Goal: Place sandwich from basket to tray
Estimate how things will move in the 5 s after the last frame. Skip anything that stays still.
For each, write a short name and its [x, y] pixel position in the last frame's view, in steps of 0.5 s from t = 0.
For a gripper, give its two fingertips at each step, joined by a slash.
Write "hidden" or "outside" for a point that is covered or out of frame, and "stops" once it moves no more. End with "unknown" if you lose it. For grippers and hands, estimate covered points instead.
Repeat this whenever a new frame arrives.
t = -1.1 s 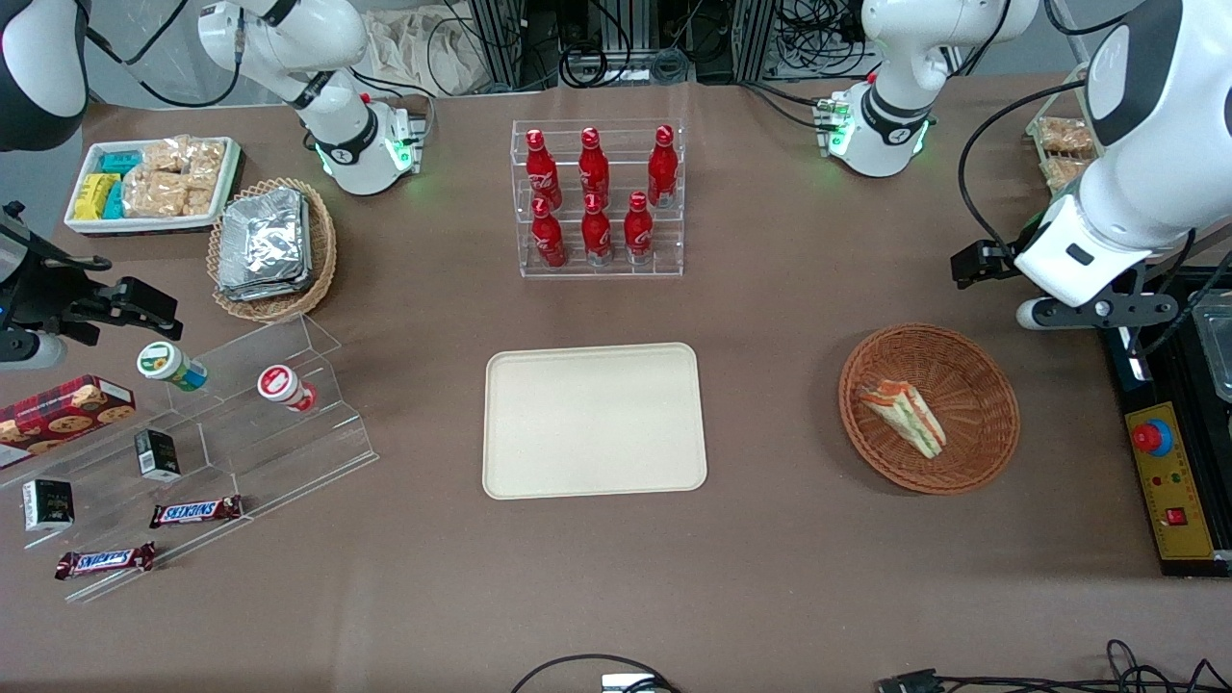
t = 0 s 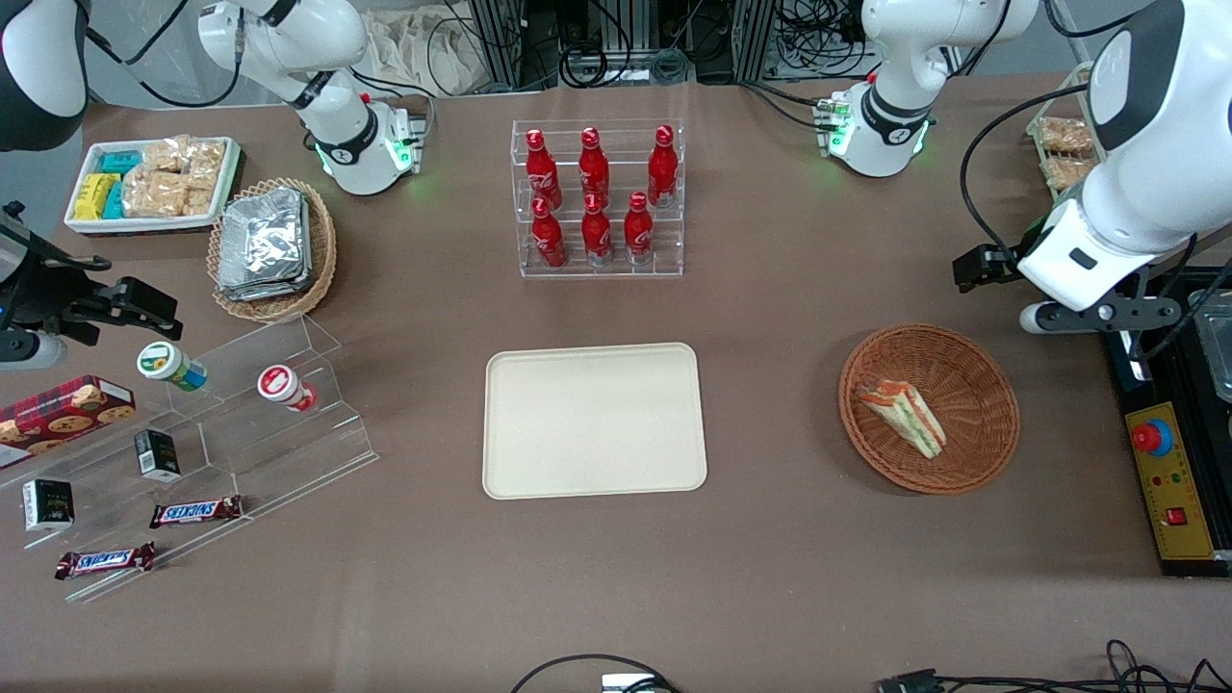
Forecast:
wrapped triangle sandwich: [905, 418] [905, 418] [905, 418] [905, 418] [904, 418] [902, 418] [878, 417] [821, 414] [761, 413] [688, 418] [673, 419]
gripper: [965, 286]/[1040, 282] [979, 316]/[1043, 299] [939, 380]/[988, 348] [909, 418]/[948, 382] [891, 429]/[928, 393] [893, 419]/[911, 401] [898, 407]/[913, 399] [846, 393]/[857, 392] [759, 400]/[771, 400] [680, 411]/[691, 411] [668, 410]/[678, 410]

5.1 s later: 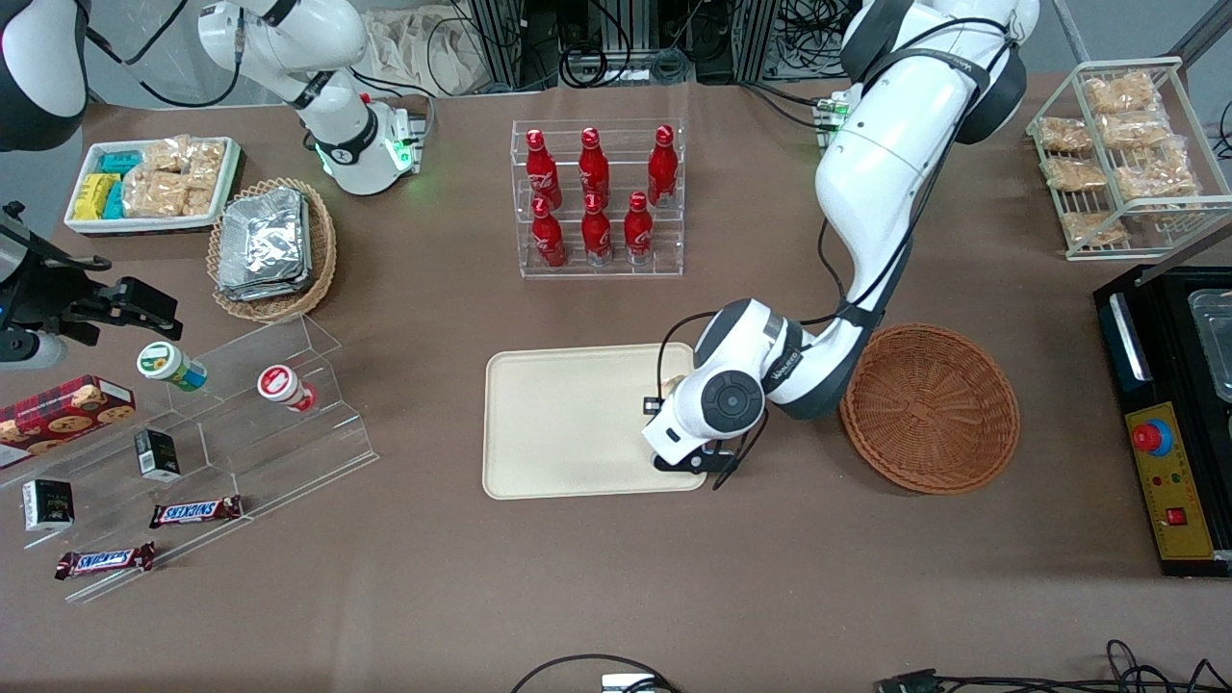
gripper: [671, 408]/[681, 408] [677, 401]/[687, 402] [659, 413]/[694, 415] [670, 426]/[725, 427] [832, 367]/[902, 370] [968, 294]/[1047, 296] [972, 291]/[1045, 291] [971, 275]/[1044, 276] [958, 273]/[1032, 276] [968, 274]/[1043, 276] [970, 274]/[1045, 275]

